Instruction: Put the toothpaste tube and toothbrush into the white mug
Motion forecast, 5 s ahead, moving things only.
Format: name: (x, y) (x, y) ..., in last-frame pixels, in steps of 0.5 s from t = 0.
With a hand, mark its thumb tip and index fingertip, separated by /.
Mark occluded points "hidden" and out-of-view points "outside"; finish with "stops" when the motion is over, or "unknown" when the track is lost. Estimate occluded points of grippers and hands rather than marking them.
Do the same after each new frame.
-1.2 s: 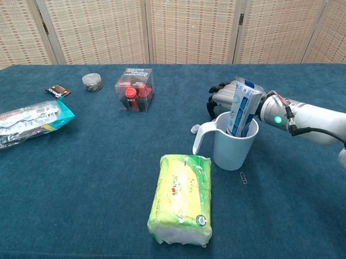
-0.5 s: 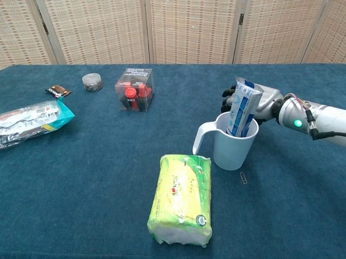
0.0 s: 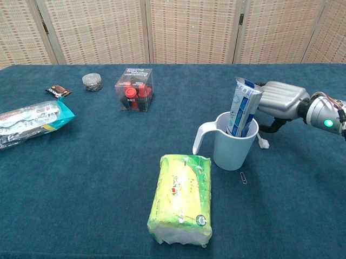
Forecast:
white toothbrush: (254, 124) (249, 124) (247, 124) hidden (245, 125) (246, 112) (247, 93) (250, 67) (255, 56) (256, 64) (255, 94)
five-fingered robot hand: (257, 127)/(247, 119) (253, 128)/(243, 120) (250, 129)/(241, 121) (250, 130)/(240, 122) (250, 129)/(240, 121) (251, 115)/(240, 107) (249, 92)/(240, 84) (252, 68)/(243, 64) (257, 62)/(244, 65) (257, 72)/(242, 76) (263, 85)/(244, 74)

